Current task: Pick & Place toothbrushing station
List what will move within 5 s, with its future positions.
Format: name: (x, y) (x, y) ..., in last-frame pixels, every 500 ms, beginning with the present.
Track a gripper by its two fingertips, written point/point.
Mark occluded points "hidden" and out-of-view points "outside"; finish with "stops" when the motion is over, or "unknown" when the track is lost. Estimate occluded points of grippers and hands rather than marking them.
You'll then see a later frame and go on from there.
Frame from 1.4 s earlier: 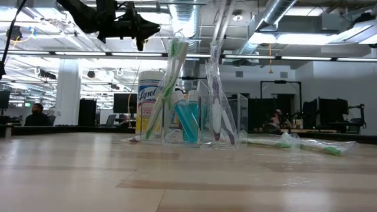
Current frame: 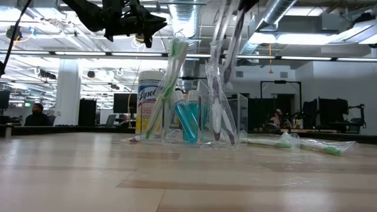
wrapped purple toothbrush: (237, 32) (230, 51) (223, 69) (225, 79) (233, 79) stops
Lysol wipes canister: (151, 104) (151, 104) (151, 104) (151, 104) (151, 104) (152, 103) (157, 103) (160, 102) (142, 112) (134, 118) (134, 118)
robot's left gripper: (167, 23)/(166, 19) (167, 23)/(166, 20) (167, 23)/(166, 19) (167, 22)/(166, 19) (167, 22)/(166, 19) (167, 36)/(166, 33) (159, 71)/(160, 68) (152, 71)/(154, 69) (151, 67)/(151, 65) (144, 72)/(146, 69) (147, 73)/(149, 68)
robot's right gripper: (241, 13)/(241, 13) (236, 53)/(236, 53) (229, 70)/(233, 72) (220, 68)/(251, 84) (236, 33)/(266, 54) outside outside outside outside outside outside

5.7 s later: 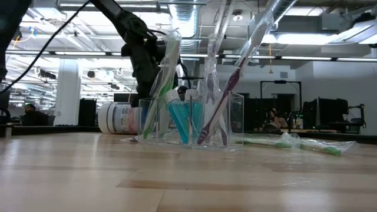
wrapped purple and white toothbrush: (158, 138) (158, 138) (173, 114) (187, 84) (197, 42) (207, 1) (207, 1) hidden hidden hidden hidden
robot's left gripper: (158, 120)/(162, 117) (164, 130)/(169, 127) (172, 137)/(174, 136) (205, 70)/(205, 70) outside outside outside outside outside (198, 4)/(197, 1) (184, 34)/(185, 32)

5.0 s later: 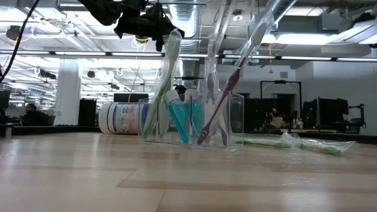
wrapped purple and white toothbrush: hidden (212, 1) (221, 19) (228, 39) (232, 59) (228, 73) (223, 86) (221, 92) stops
robot's left gripper: (184, 34)/(185, 32) (184, 34)/(185, 32) (185, 31)/(185, 29) (187, 30)/(186, 28) (187, 30)/(186, 28) (187, 30)/(186, 28) (187, 30)/(186, 28) (187, 30)/(186, 28) (187, 30)/(186, 28) (187, 41)/(187, 38) (184, 71)/(184, 67)
robot's right gripper: outside outside outside (235, 8)/(236, 9) (233, 24)/(234, 25) (229, 38)/(230, 39) (224, 42)/(229, 45) (212, 23)/(225, 33) (210, 15)/(222, 26) outside (268, 23)/(277, 28)

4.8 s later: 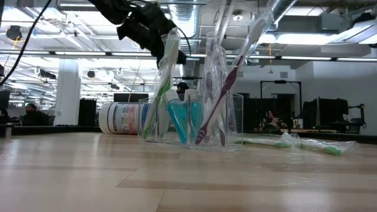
wrapped green toothbrush: (315, 145) (315, 145) (315, 145) (309, 145) (303, 145) (287, 129) (257, 89) (228, 48) (203, 31) (201, 29) (203, 28)
wrapped green toothbrush: (263, 141) (263, 141) (263, 141) (257, 141) (251, 141) (248, 141) stops
robot's left gripper: (185, 61)/(185, 58) (183, 72)/(184, 69) (183, 73)/(184, 70) (183, 72)/(184, 69) (183, 72)/(184, 69) (181, 73)/(182, 71) (190, 51)/(190, 46) (195, 30)/(195, 25) (196, 19)/(195, 13) (189, 28)/(189, 23) (193, 21)/(192, 14)
robot's right gripper: outside (288, 65)/(300, 68) (294, 112)/(309, 117) (283, 127)/(301, 134) (274, 145)/(293, 154) (284, 149)/(285, 150) (251, 79)/(251, 80) (227, 32)/(227, 32) (194, 34)/(194, 34) (201, 26)/(201, 26) (201, 28)/(201, 28)

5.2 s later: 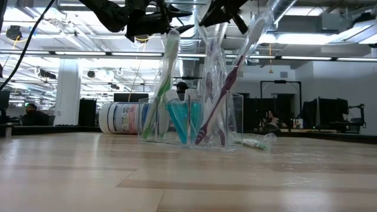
wrapped green toothbrush: (201, 28) (200, 26) (199, 25) (197, 25) (191, 42) (185, 49) (178, 57) (166, 62) (159, 68) (152, 85) (156, 85)
robot's left gripper: (194, 24)/(192, 13) (196, 22)/(194, 11) (197, 20)/(195, 11) (196, 14)/(196, 13) (193, 22)/(192, 21) (188, 33)/(188, 32) (189, 21)/(188, 20) (173, 19)/(173, 18) (168, 27)/(168, 27) (161, 41)/(161, 41) (165, 60)/(165, 59)
robot's right gripper: (200, 27)/(200, 27) (198, 25)/(198, 25) (196, 23)/(196, 23) (195, 22)/(195, 22) (191, 14)/(198, 27) (197, 3)/(205, 18) (207, 1)/(214, 15) outside/(215, 14) outside/(214, 13) outside/(214, 13) outside/(212, 11)

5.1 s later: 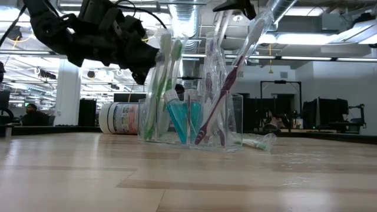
wrapped green toothbrush: (248, 141) (248, 141) (248, 141) (248, 141) (248, 141) (248, 141) (248, 141) (248, 141) (244, 128) (214, 72) (182, 35)
robot's left gripper: (167, 60)/(167, 58) (168, 57)/(164, 46) (166, 26)/(160, 12) outside outside (160, 2)/outside (159, 3)/outside (158, 3)/outside (158, 4)/outside (159, 11)/(156, 0) (163, 16)/(161, 5)
robot's right gripper: outside/(212, 11) outside/(212, 10) outside/(212, 10) (236, 72)/(249, 78) (233, 116)/(249, 124) (221, 128)/(236, 136) (224, 130)/(231, 133) (224, 141)/(237, 147) (226, 140)/(226, 140) (208, 70)/(208, 70) (186, 27)/(186, 27)

